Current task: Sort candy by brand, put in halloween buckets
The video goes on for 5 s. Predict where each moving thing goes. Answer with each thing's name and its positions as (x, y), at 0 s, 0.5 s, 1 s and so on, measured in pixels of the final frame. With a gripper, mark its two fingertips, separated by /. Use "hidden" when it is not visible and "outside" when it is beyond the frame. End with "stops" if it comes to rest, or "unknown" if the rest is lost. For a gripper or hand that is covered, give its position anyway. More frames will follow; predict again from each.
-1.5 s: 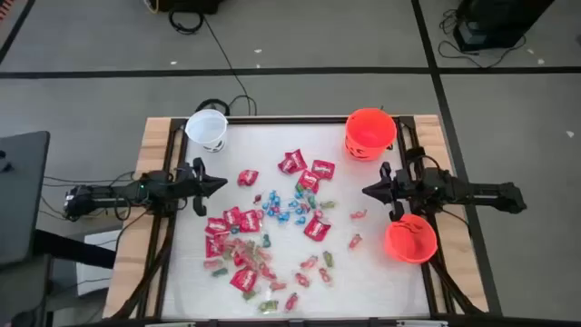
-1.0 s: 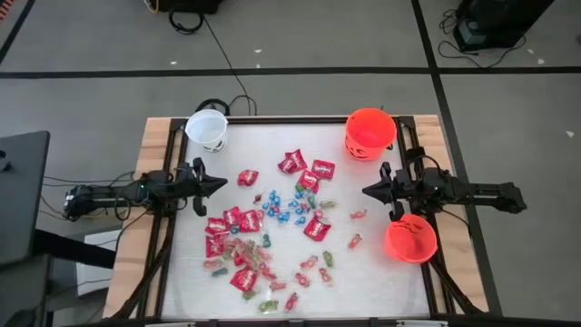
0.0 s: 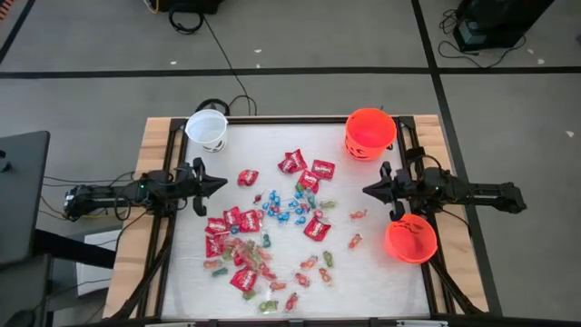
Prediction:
red Skittles packet: (289, 165) (289, 165) (289, 165) (289, 165) (289, 165) (289, 165) hidden hidden (367, 141) hidden hidden
robot's left gripper: (227, 181)/(227, 182) (223, 174)/(223, 175) (234, 167)/(235, 168) (240, 168)/(240, 169) (239, 170)/(240, 171) (242, 170)/(244, 174) stops
robot's right gripper: (363, 191)/(362, 189) (367, 172)/(366, 171) (348, 167)/(348, 166) (308, 155)/(311, 150) (287, 162)/(289, 151) (290, 168)/(291, 163) (321, 136)/(321, 135) (369, 127)/(370, 125) (335, 133)/(341, 125) (302, 156)/(307, 148) (299, 167)/(303, 160)

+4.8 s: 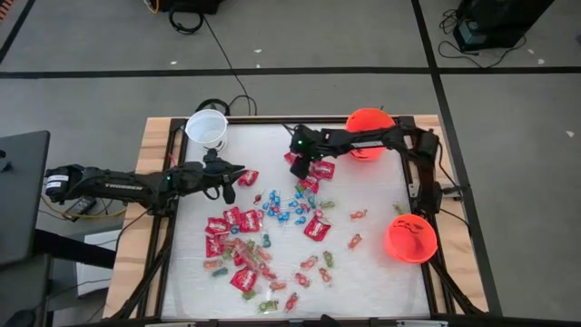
orange pumpkin bucket: (370, 134) (374, 135) (378, 135) stops
red Skittles packet: (297, 157) hidden hidden hidden hidden hidden (381, 142) hidden hidden hidden hidden
red Skittles packet: (323, 169) (323, 169) (323, 169) (323, 169) (323, 169) (323, 169) (320, 166) (325, 153) (369, 123) hidden hidden
robot's right gripper: (296, 162)/(301, 154) (304, 163)/(305, 162) (341, 138)/(341, 138) (374, 130)/(374, 130) (359, 135)/(365, 130) (325, 171)/(330, 163) (325, 174)/(328, 167) (331, 155)/(331, 155) (374, 133)/(374, 133) (388, 138)/(392, 136) (330, 164)/(335, 156)

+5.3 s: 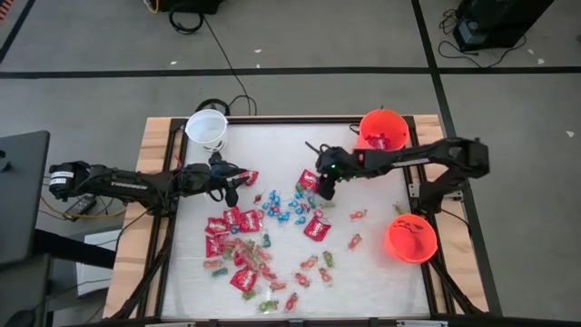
red Skittles packet: (309, 180) (331, 159) (353, 139) (371, 123) hidden hidden (378, 141) (378, 141) hidden hidden hidden
red Skittles packet: (248, 178) (248, 178) (248, 178) (248, 178) (251, 179) (268, 183) (284, 182) (301, 175) (337, 145) (365, 134) hidden
robot's left gripper: (247, 171)/(250, 177) (247, 171)/(250, 177) (243, 171)/(247, 177) (236, 172)/(242, 179) (240, 173)/(247, 183) (260, 180)/(260, 181) (286, 186)/(286, 188) (295, 190)/(295, 191) (282, 188)/(283, 194) (277, 186)/(278, 192) (260, 188)/(261, 194)
robot's right gripper: (316, 179)/(320, 171) (317, 182)/(318, 179) (346, 141)/(346, 141) (377, 133)/(380, 131) (365, 138)/(372, 134) (333, 160)/(337, 154) (308, 189)/(309, 181) (302, 185)/(303, 183) (346, 137)/(347, 137) (378, 130)/(379, 129) (376, 135)/(382, 133)

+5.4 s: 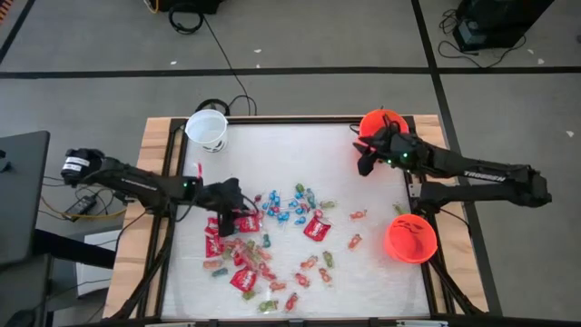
red Skittles packet: (249, 221) (249, 221) (252, 220) (261, 214) (270, 208) (278, 203) hidden hidden hidden hidden hidden
robot's left gripper: (249, 210)/(249, 216) (243, 220)/(243, 226) (249, 218)/(247, 230) (263, 215)/(263, 216) (275, 207)/(275, 207) (275, 207)/(275, 207) (272, 194)/(273, 201) (249, 190)/(250, 198) (241, 195)/(243, 202) (239, 196)/(241, 203) (228, 210)/(231, 223)
robot's right gripper: (353, 144)/(358, 139) (339, 160)/(344, 154) (331, 167)/(335, 161) (320, 188)/(322, 181) (295, 203)/(295, 194) (280, 209)/(279, 201) (296, 177)/(296, 177) (352, 137)/(352, 137) (381, 129)/(383, 128) (360, 127)/(370, 119) (329, 147)/(336, 141)

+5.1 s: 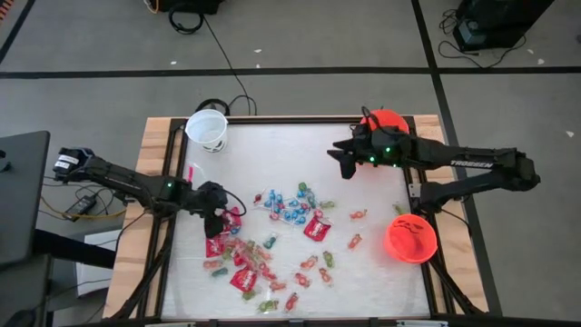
red Skittles packet: (232, 217) (240, 215) (260, 206) (272, 195) (275, 186) (306, 159) (349, 133) hidden hidden hidden hidden
red Skittles packet: (217, 226) (218, 226) (220, 225) (221, 224) (221, 224) (221, 224) (221, 224) (221, 224) (222, 224) (224, 224) (229, 221)
robot's left gripper: (227, 208)/(230, 221) (234, 214)/(235, 222) (264, 201)/(265, 203) (269, 191)/(269, 194) (271, 188)/(272, 192) (252, 185)/(252, 188) (241, 187)/(241, 191) (236, 187)/(237, 191) (217, 203)/(220, 209) (214, 223)/(217, 231) (221, 221)/(221, 222)
robot's right gripper: (327, 153)/(332, 146) (318, 175)/(324, 167) (297, 197)/(299, 190) (282, 199)/(284, 192) (277, 193)/(277, 193) (307, 152)/(307, 152) (374, 131)/(375, 131) (374, 133)/(381, 132) (337, 135)/(343, 133) (321, 148)/(327, 145) (303, 156)/(309, 153)

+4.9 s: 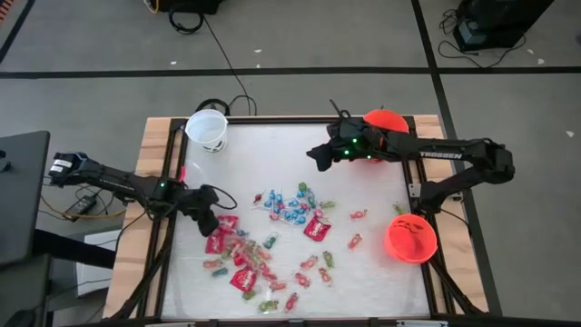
red Skittles packet: (226, 223) (250, 207) (254, 190) (259, 187) (267, 181) (271, 178) hidden hidden hidden hidden hidden
blue lollipop: (240, 232) (254, 226) stops
robot's left gripper: (219, 221)/(219, 222) (244, 209)/(244, 209) (246, 192)/(246, 192) (251, 190)/(251, 190) (262, 188)/(262, 188) (260, 185)/(261, 187) (244, 197)/(247, 199) (239, 208)/(241, 212) (229, 227)/(228, 233) (223, 230)/(221, 238) (222, 237)/(222, 237)
robot's right gripper: (306, 154)/(311, 151) (286, 181)/(289, 177) (272, 192)/(277, 189) (270, 182)/(273, 180) (272, 184)/(274, 182) (289, 165)/(289, 165) (362, 138)/(362, 138) (374, 133)/(379, 131) (361, 134)/(370, 129) (355, 142)/(364, 137) (354, 142)/(362, 138)

